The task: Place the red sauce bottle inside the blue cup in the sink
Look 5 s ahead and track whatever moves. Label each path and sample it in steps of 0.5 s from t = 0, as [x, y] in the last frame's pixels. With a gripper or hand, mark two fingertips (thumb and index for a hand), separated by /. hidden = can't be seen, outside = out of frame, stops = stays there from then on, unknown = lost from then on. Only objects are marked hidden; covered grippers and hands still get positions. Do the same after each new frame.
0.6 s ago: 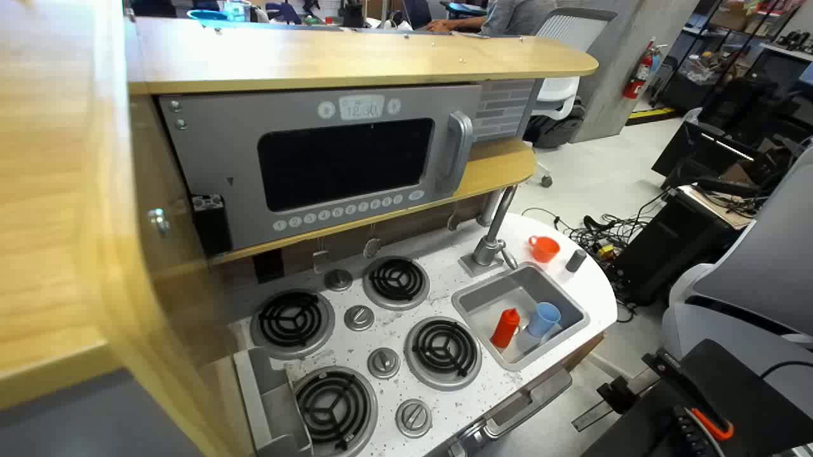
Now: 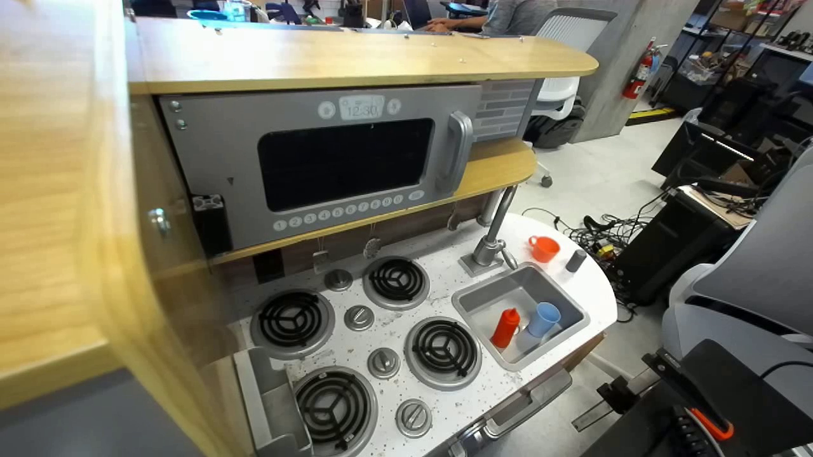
human hand: outside outside outside outside outside outside [803, 410]/[796, 401] outside outside [799, 405]/[786, 391] [793, 402]/[778, 388]
gripper: outside outside [808, 103]/[727, 92] [728, 179]/[680, 189] [660, 245]/[620, 264] [631, 274]/[597, 298] [611, 295]/[582, 321] [586, 310]/[559, 338] [565, 304]/[544, 336] [536, 306]/[513, 337] [530, 303]/[506, 332]

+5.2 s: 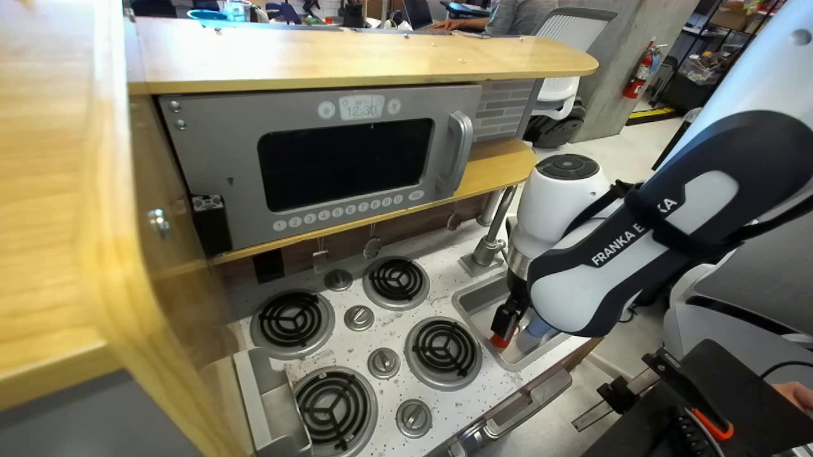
red sauce bottle: [506, 329] [506, 329] [510, 324] [520, 301] [551, 283] [575, 282] [580, 295] [571, 301] [559, 301] [551, 312] [544, 319]
human hand: [790, 400]/[772, 386] [785, 394]/[766, 380] [807, 386]/[800, 374] outside outside outside [795, 371]/[794, 355] [789, 371]/[783, 357] [779, 372]/[765, 359] [792, 370]/[784, 356] outside
gripper: [528, 305]/[504, 334] [521, 311]/[502, 333] [519, 314]/[508, 324] [524, 296]/[511, 304] [563, 271]/[549, 276] [588, 275]/[573, 279] [591, 292]/[576, 296] [582, 293]/[567, 298] [567, 296]/[554, 301] [563, 295]/[546, 302] [581, 278]/[548, 290]

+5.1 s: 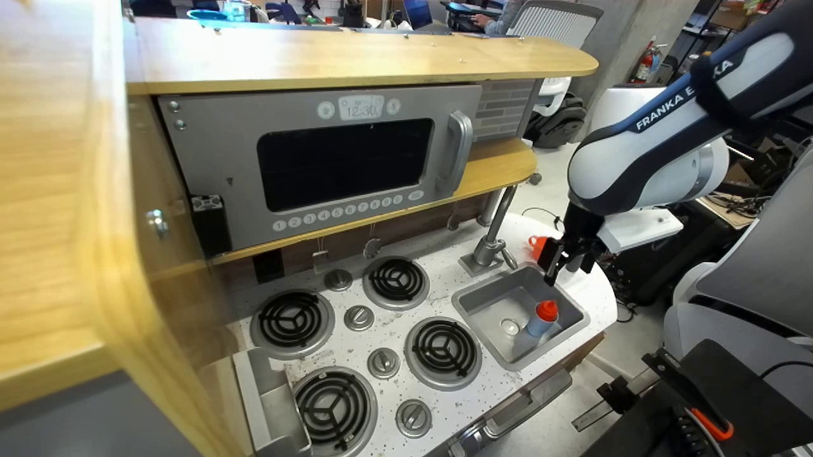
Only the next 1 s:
gripper: [585, 270]/[551, 282] [631, 242]/[594, 252] [712, 236]/[668, 245]

